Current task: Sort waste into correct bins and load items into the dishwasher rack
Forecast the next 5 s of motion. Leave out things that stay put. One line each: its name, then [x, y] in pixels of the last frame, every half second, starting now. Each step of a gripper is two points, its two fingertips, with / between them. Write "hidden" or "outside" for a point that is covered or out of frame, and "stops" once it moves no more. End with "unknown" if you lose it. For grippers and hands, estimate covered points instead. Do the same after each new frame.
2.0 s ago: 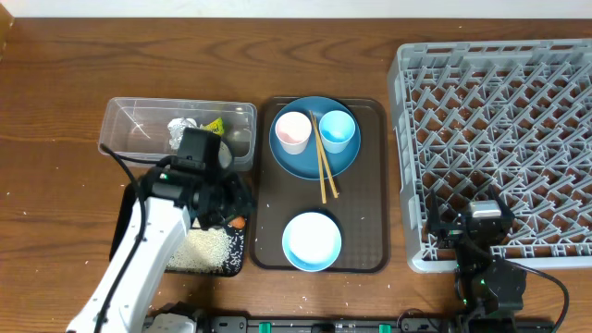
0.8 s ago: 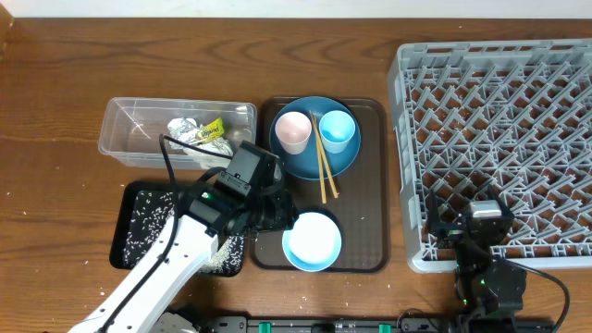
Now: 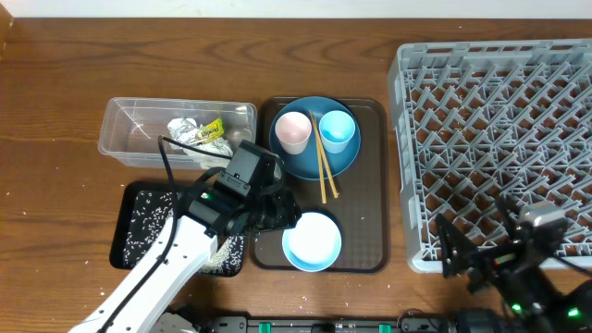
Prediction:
pink cup: [293, 131] [293, 131] [293, 131] [293, 131] [293, 131] [294, 132] [297, 134] [295, 134] [302, 150] [324, 172] [341, 189]
robot's left gripper: [281, 217]/[299, 214] [274, 160]/[291, 153] [259, 135]/[274, 126] [273, 134]/[287, 128] [273, 136]/[287, 130] [275, 140]/[286, 135] [278, 142]/[284, 139] [280, 134]/[281, 134] [276, 145]/[277, 145] [311, 165]/[312, 165] [328, 182]/[328, 182]
robot's right gripper: [439, 216]/[493, 201] [429, 221]/[475, 210] [421, 227]/[469, 220] [423, 229]/[472, 225] [425, 234]/[476, 229] [425, 235]/[476, 230] [425, 235]/[476, 230] [426, 237]/[477, 233] [435, 246]/[489, 243] [390, 251]/[417, 209] [387, 252]/[406, 200]

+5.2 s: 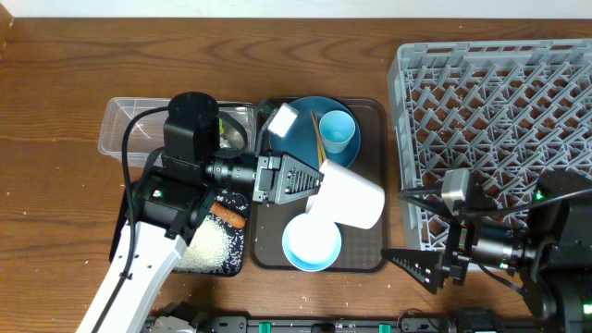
pink cup: [346, 196] [350, 202] [356, 209] [356, 208] [356, 206] [356, 203] [355, 198] [354, 193] [355, 188] [356, 183] [365, 182]
robot's left gripper: [331, 184]/[331, 184] [336, 190]/[337, 190] [342, 196]/[342, 196] [342, 195]/[342, 196] [342, 194]/[342, 194] [342, 194]/[342, 194] [342, 193]/[342, 194] [342, 192]/[343, 193] [342, 191]/[343, 192] [339, 175]/[343, 177] [305, 145]/[312, 145]
robot's right gripper: [383, 250]/[398, 197] [383, 256]/[387, 198] [384, 248]/[382, 193] [379, 252]/[374, 194] [364, 246]/[363, 191] [351, 237]/[350, 186] [351, 229]/[350, 188] [350, 219]/[352, 181] [349, 212]/[353, 176] [350, 205]/[355, 171] [350, 203]/[357, 174]

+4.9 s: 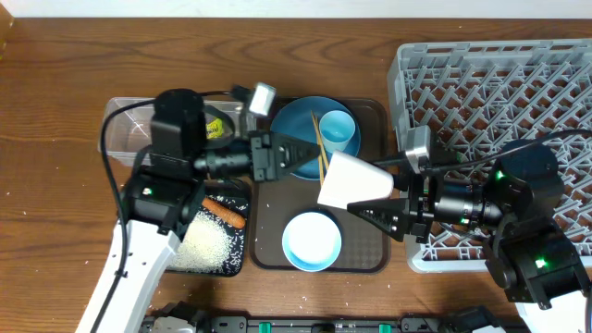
pink cup: [356, 183] [400, 176] [443, 168] [440, 173] [438, 184] stops
robot's left gripper: [311, 147]/[317, 147] [293, 160]/[300, 158] [262, 175]/[277, 170] [235, 177]/[270, 165] [233, 178]/[272, 165] [236, 171]/[272, 159] [278, 154]/[312, 148] [309, 131]/[337, 123] [318, 133]/[335, 127] [320, 132]/[328, 129] [321, 130]/[322, 130]
robot's right gripper: [350, 205]/[356, 173] [373, 187]/[393, 174] [429, 181]/[459, 181] [429, 179]/[458, 180] [423, 181]/[465, 184] [429, 169]/[481, 171] [434, 170]/[487, 172] stops

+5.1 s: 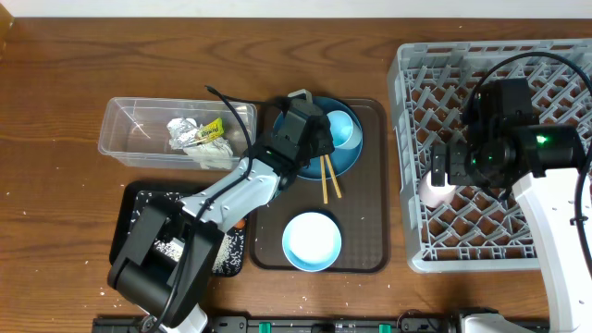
light blue cup: [341, 130] [351, 118] [308, 128] [299, 150] [300, 160] [314, 172] [326, 179] [326, 177] [326, 175] [324, 174] [323, 170]
robot's left gripper: [321, 129]/[322, 129] [326, 118]/[327, 118] [283, 129]/[283, 128] [279, 145]/[279, 145] [281, 152]/[281, 152] [304, 170]/[304, 170] [308, 167]/[308, 167] [308, 166]/[308, 166] [308, 166]/[308, 166] [307, 166]/[308, 166] [306, 176]/[307, 175]
robot's right gripper: [434, 170]/[487, 172] [434, 170]/[487, 172] [434, 170]/[487, 172] [428, 172]/[480, 174] [407, 176]/[443, 169] [406, 215]/[438, 181] [393, 233]/[410, 188] [367, 221]/[375, 176] [333, 206]/[336, 167] [332, 199]/[334, 174] [330, 192]/[332, 166]

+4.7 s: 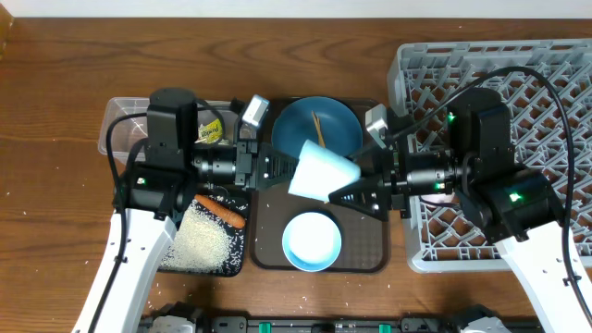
light blue cup: [324, 173] [323, 168] [371, 142] [460, 166] hidden [504, 185] [503, 183] [499, 182] [494, 182] [490, 182] [488, 182]
robot's left gripper: [307, 170]/[307, 170] [305, 177]/[307, 176] [305, 175]/[307, 174] [304, 172]/[306, 171] [301, 180]/[304, 178] [301, 180]/[304, 178] [300, 182]/[304, 180] [300, 182]/[303, 180] [300, 181]/[303, 180] [299, 182]/[305, 179] [295, 183]/[308, 177]
robot's right gripper: [331, 195]/[333, 169] [332, 189]/[334, 163] [378, 156]/[390, 146] [455, 177]/[484, 183] [482, 186]/[513, 195] [486, 187]/[516, 197] [487, 179]/[517, 190] [486, 175]/[516, 185] [483, 178]/[512, 188] [472, 178]/[519, 194] [455, 171]/[502, 188]

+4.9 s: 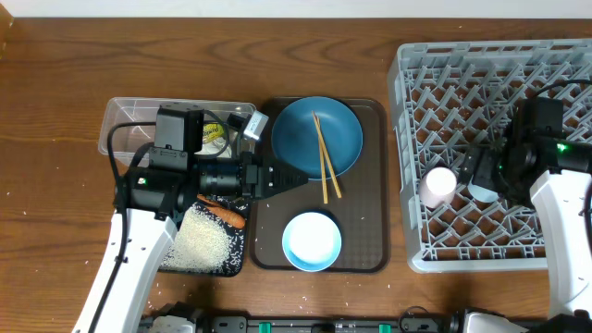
wooden chopstick: [327, 154] [327, 154] [327, 154] [327, 154] [327, 148] [338, 133] [349, 118] hidden hidden hidden hidden
robot's left gripper: [297, 182]/[306, 178] [291, 180]/[308, 172] [204, 133]/[215, 113] [175, 133]/[183, 109] stops
robot's right gripper: [463, 173]/[511, 191] [406, 170]/[444, 175] [342, 179]/[377, 166] [320, 187]/[349, 175] [324, 192]/[341, 186] [331, 189]/[333, 189] [360, 165]/[361, 165] [431, 161]/[431, 161] [419, 151]/[430, 150] [414, 152]/[434, 150] [356, 147]/[394, 147]

